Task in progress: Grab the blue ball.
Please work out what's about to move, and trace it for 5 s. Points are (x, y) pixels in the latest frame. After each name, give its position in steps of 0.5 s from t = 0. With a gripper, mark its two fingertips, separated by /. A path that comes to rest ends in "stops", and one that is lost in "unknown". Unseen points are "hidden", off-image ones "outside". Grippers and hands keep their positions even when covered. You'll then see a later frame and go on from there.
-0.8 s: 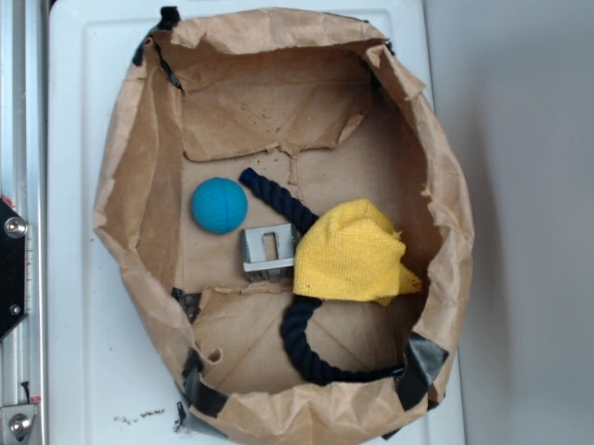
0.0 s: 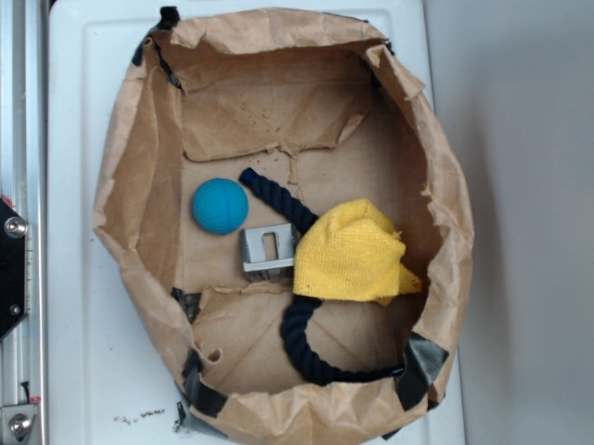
black robot gripper: outside (202, 104)/(175, 171) (237, 116)/(202, 176) (283, 126)/(252, 182) (303, 128)/(274, 182) (312, 132)/(284, 185) (298, 128)/(269, 181) (249, 113)/(218, 166) (211, 117)/(186, 173) (208, 134)/(188, 193) (206, 144)/(186, 204)

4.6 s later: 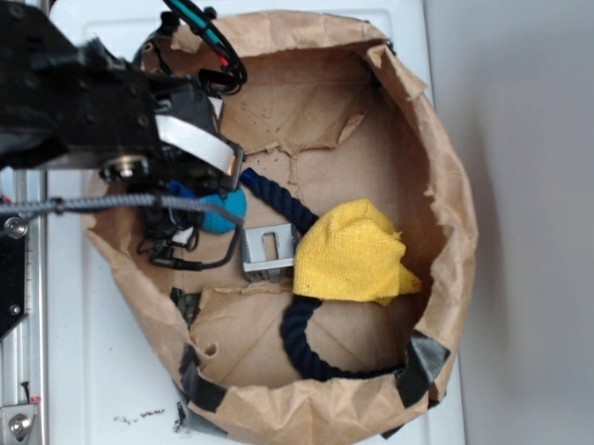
black robot gripper: (212, 139)/(193, 198) (204, 145)/(184, 206) (196, 151)/(174, 213) (195, 157)/(173, 221) (221, 164)/(205, 229) (241, 170)/(229, 236) (237, 175)/(225, 237) (234, 179)/(220, 237) (230, 183)/(215, 237) (245, 169)/(223, 225) (253, 160)/(228, 217)

